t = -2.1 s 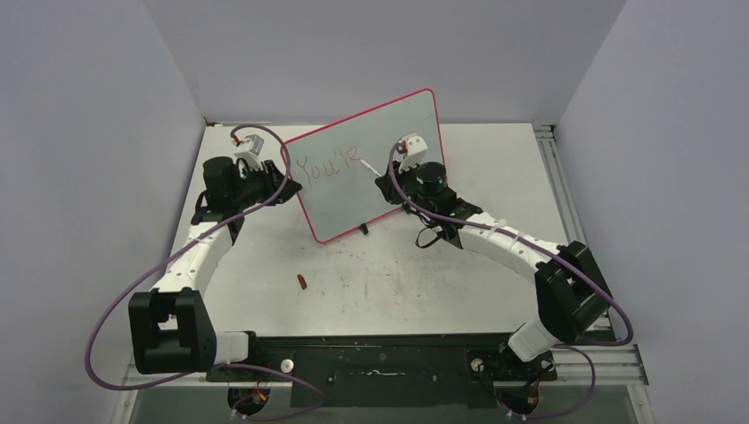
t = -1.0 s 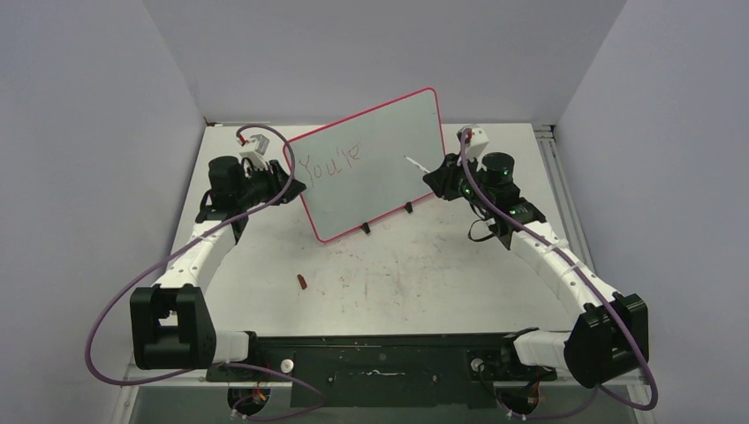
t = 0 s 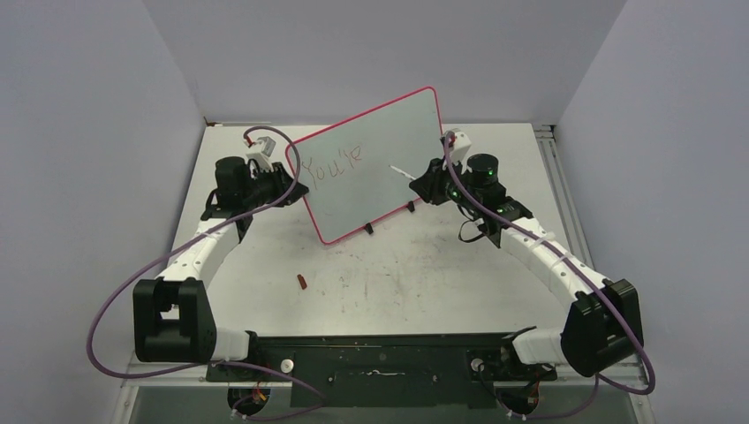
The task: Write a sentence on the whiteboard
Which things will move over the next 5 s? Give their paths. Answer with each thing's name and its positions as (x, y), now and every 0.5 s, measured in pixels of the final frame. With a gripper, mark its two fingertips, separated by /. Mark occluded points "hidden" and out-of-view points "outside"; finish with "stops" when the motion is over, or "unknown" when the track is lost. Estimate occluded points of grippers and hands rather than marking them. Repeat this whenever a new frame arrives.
white marker: (406, 175) (400, 166) (397, 157) (396, 152) (393, 150) (391, 152) (391, 153) (392, 153) (393, 153) stops
robot's right gripper: (411, 184)/(415, 182) (406, 175)/(410, 174) (402, 167)/(406, 165) (401, 162)/(405, 161) (400, 160)/(403, 159) (394, 161)/(398, 160) (396, 173)/(400, 172) (399, 172)/(403, 170) (397, 166)/(401, 165) (398, 173)/(402, 171) (401, 174)/(405, 173)

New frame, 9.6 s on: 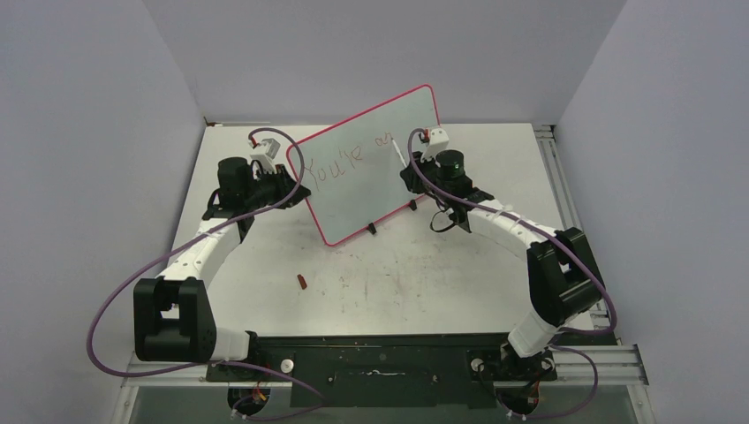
white marker: (400, 156) (402, 150) (403, 146) (405, 147) (407, 147) (413, 145) (413, 148) stops

